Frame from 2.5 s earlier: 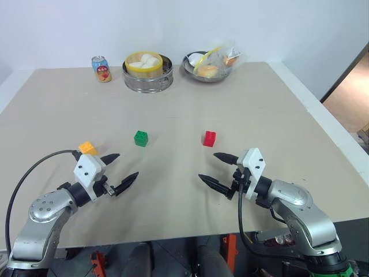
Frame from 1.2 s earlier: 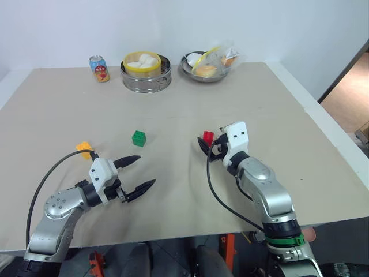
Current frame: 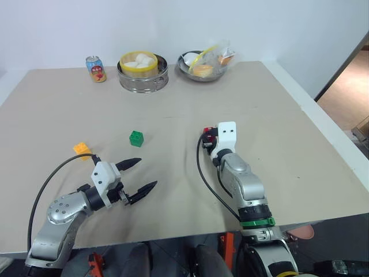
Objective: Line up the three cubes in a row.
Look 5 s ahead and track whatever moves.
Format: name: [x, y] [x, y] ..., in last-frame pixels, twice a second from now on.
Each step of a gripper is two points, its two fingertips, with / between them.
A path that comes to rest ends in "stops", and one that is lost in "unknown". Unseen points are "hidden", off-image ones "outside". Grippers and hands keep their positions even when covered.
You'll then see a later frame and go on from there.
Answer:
red cube: [208, 135] [194, 142] [180, 159] [177, 169] [179, 172] [183, 171] stops
left gripper: [142, 159]/[157, 181] [144, 162]/[158, 186] [146, 168]/[158, 195] [145, 171]/[156, 198] [145, 171]/[157, 199] [145, 171]/[157, 197] [140, 162]/[154, 187] [119, 138]/[141, 150] [123, 137]/[148, 143] [123, 134]/[148, 138] [130, 135]/[142, 137]
right gripper: [214, 133]/[204, 137] [199, 138]/[190, 146] [181, 154]/[177, 166] [179, 163]/[175, 176] [180, 165]/[177, 180] [183, 163]/[182, 179] [182, 156]/[183, 182] [175, 144]/[173, 174] [174, 141]/[170, 171] [174, 138]/[170, 167] [182, 123]/[172, 148]

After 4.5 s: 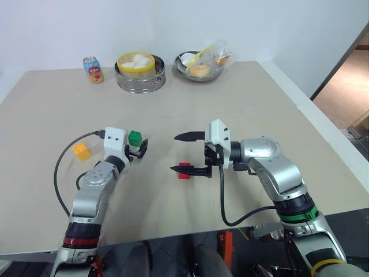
green cube: [134, 138] [136, 137] [148, 164] [150, 168] stops
yellow cube: [80, 152] [80, 152] [80, 152] [80, 152] [80, 152] [80, 152] hidden [82, 151] hidden [86, 149] [104, 140]
left gripper: [123, 134]/[148, 138] [130, 135]/[142, 137] [146, 159]/[153, 169] [149, 160]/[155, 173] [152, 162]/[156, 174] [152, 158]/[155, 181] [110, 127]/[126, 144] [46, 133]/[79, 125] [62, 145]/[91, 137] [74, 147]/[95, 143] [98, 137]/[112, 141]
right gripper: [174, 138]/[170, 167] [182, 123]/[172, 148] [184, 126]/[176, 152] [184, 130]/[176, 157] [184, 137]/[178, 164] [183, 141]/[179, 170] stops

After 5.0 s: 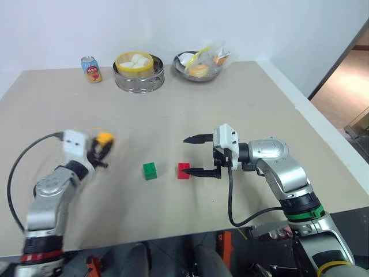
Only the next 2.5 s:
yellow cube: [104, 140] [119, 169] [119, 179] [118, 173] stops
left gripper: [98, 137]/[112, 141] [118, 162]/[124, 174] [118, 172]/[125, 184] [118, 166]/[123, 178] [118, 166]/[123, 179] [114, 167]/[119, 191]

